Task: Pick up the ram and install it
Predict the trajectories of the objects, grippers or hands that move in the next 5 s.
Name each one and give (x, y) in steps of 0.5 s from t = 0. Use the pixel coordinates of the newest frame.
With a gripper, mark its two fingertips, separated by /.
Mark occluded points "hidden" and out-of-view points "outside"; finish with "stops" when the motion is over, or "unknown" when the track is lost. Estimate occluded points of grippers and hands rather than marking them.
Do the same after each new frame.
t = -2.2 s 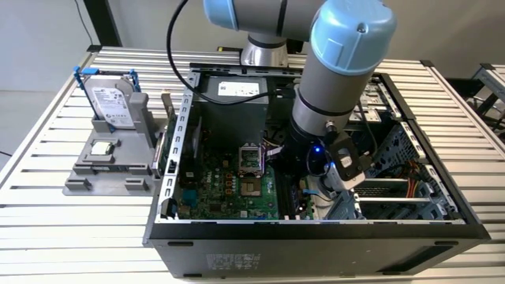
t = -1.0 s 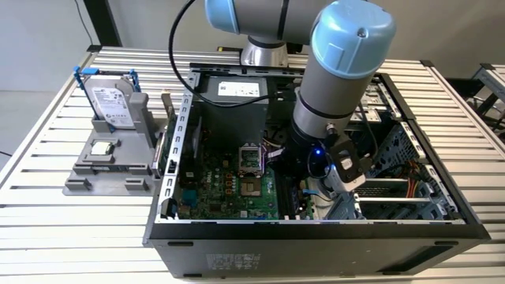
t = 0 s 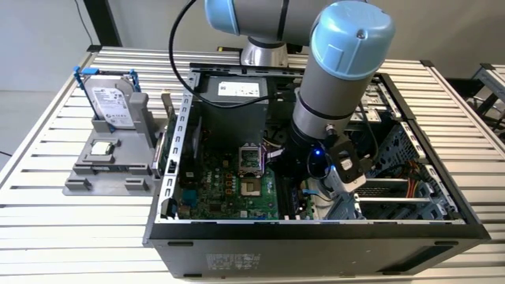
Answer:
gripper: (316, 181)/(273, 180) (317, 179)/(274, 178) (321, 172)/(276, 171) (322, 169)/(276, 168) (298, 172)/(298, 172) stops

